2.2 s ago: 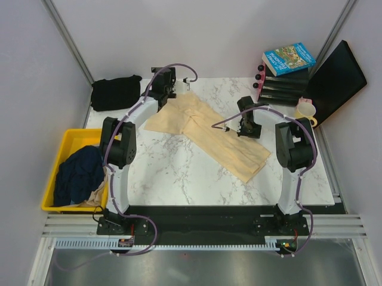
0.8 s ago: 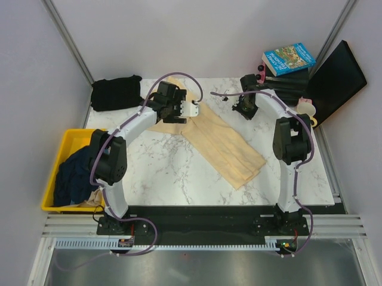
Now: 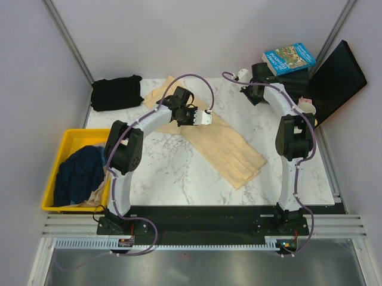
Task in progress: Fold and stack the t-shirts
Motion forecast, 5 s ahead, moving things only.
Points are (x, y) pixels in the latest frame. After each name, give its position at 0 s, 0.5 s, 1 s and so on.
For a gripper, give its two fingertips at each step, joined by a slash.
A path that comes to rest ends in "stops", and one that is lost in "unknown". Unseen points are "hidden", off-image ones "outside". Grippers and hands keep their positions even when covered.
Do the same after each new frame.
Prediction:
pale yellow t-shirt: (205, 129) (205, 129) (200, 131) (189, 135) (182, 139) (182, 139) (183, 138) (187, 137) (199, 141) stops
robot's left gripper: (191, 122)/(191, 122) (192, 131)/(192, 131) (182, 133)/(182, 133) (148, 140)/(148, 140) (157, 94)/(157, 94) (165, 103)/(165, 103) (177, 104)/(177, 104) (191, 103)/(191, 103) (218, 107)/(217, 110) (213, 81)/(212, 93) (174, 83)/(174, 83)
robot's right gripper: (252, 102)/(252, 102) (257, 102)/(257, 102) (257, 103)/(257, 103) (254, 102)/(254, 102) (249, 104)/(250, 103) (249, 103)/(250, 101) (247, 99)/(248, 98) (248, 101)/(249, 100) (252, 102)/(254, 100) (251, 101)/(256, 97) (232, 109)/(232, 109)

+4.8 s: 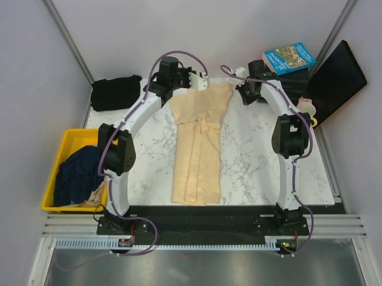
robot's left gripper: (187, 73)/(187, 73) (177, 90)/(177, 90) (175, 92)/(175, 92) (172, 95)/(172, 95) (169, 103)/(169, 103) (185, 110)/(185, 110) (207, 117)/(207, 117) (210, 128)/(210, 128) (207, 128)/(207, 128) (200, 126)/(200, 126) (185, 120)/(185, 120)
robot's right gripper: (244, 104)/(244, 104) (222, 109)/(222, 109) (224, 106)/(224, 106) (225, 97)/(225, 97) (230, 91)/(230, 91) (225, 97)/(225, 97) (223, 124)/(223, 124) (222, 125)/(222, 125) stops

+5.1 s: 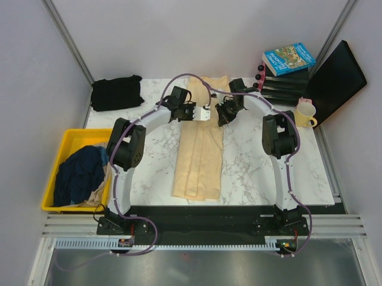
robot's left gripper: (191, 115)/(191, 115) (208, 122)/(208, 122) (202, 125)/(202, 125) (189, 120)/(189, 120) (187, 114)/(187, 114) (195, 135)/(195, 135) (191, 151)/(191, 151) (195, 153)/(195, 153) (195, 158)/(195, 158) (181, 159)/(181, 159) (178, 150)/(178, 150)

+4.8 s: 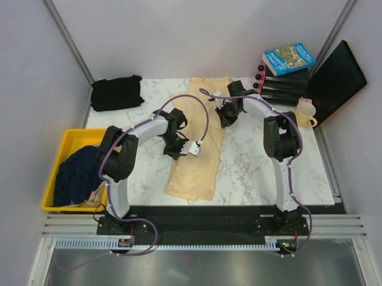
pale yellow t-shirt: (201, 137) (201, 138) (201, 139) (201, 138) (200, 138) (200, 138) (201, 134) (204, 129) stops
robot's left gripper: (177, 159)/(177, 159) (180, 119)/(180, 119) (174, 95)/(174, 95) (155, 85)/(155, 85) (154, 88)/(154, 88) (154, 88)/(154, 88) (152, 92)/(152, 92) (151, 90)/(151, 90) (158, 101)/(158, 102) (181, 141)/(177, 159) (187, 170)/(177, 184)
robot's right gripper: (223, 127)/(223, 127) (227, 123)/(228, 122) (230, 99)/(230, 99) (227, 106)/(227, 106) (225, 100)/(225, 100) (216, 108)/(216, 108) (218, 103)/(218, 103) (217, 105)/(221, 99) (225, 108)/(235, 94) (231, 169)/(231, 150) (224, 187)/(217, 169)

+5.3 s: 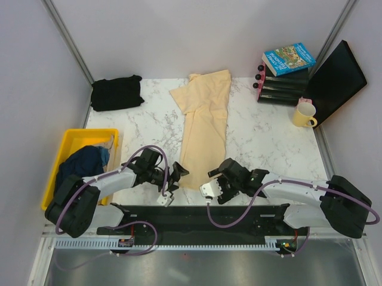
pale yellow t-shirt: (204, 129) (204, 129) (204, 128) (204, 126) (204, 120) (205, 113) (204, 109) stops
robot's left gripper: (189, 174)/(179, 187) (186, 179)/(176, 193) (187, 179)/(180, 188) (183, 181)/(183, 181) (190, 157)/(190, 157) (187, 137)/(187, 137) (190, 122)/(190, 122) (188, 115)/(188, 115) (188, 106)/(187, 116) (181, 95)/(183, 109) (191, 111)/(191, 111)
robot's right gripper: (223, 190)/(217, 173) (225, 193)/(218, 177) (219, 186)/(218, 182) (220, 183)/(220, 183) (216, 161)/(216, 161) (221, 135)/(221, 134) (223, 123)/(223, 123) (220, 115)/(220, 114) (223, 117)/(229, 101) (231, 109)/(240, 94) (223, 110)/(223, 110)

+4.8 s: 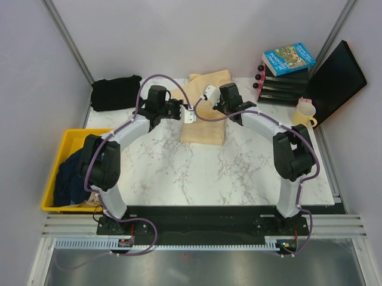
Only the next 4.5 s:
robot's left gripper: (188, 106)/(188, 106) (190, 119)/(190, 119) (190, 117)/(190, 117) (192, 114)/(192, 114) (193, 113)/(193, 113) (182, 115)/(182, 121) (184, 138)/(184, 140) (186, 141)/(184, 150) (189, 135)/(186, 146) (189, 137)/(189, 137)
robot's right gripper: (229, 106)/(229, 106) (218, 115)/(218, 115) (222, 110)/(222, 110) (226, 100)/(226, 100) (226, 108)/(227, 107) (229, 139)/(233, 127) (221, 146)/(223, 133) (218, 149)/(220, 136) (217, 147)/(220, 134) (218, 139)/(218, 139)

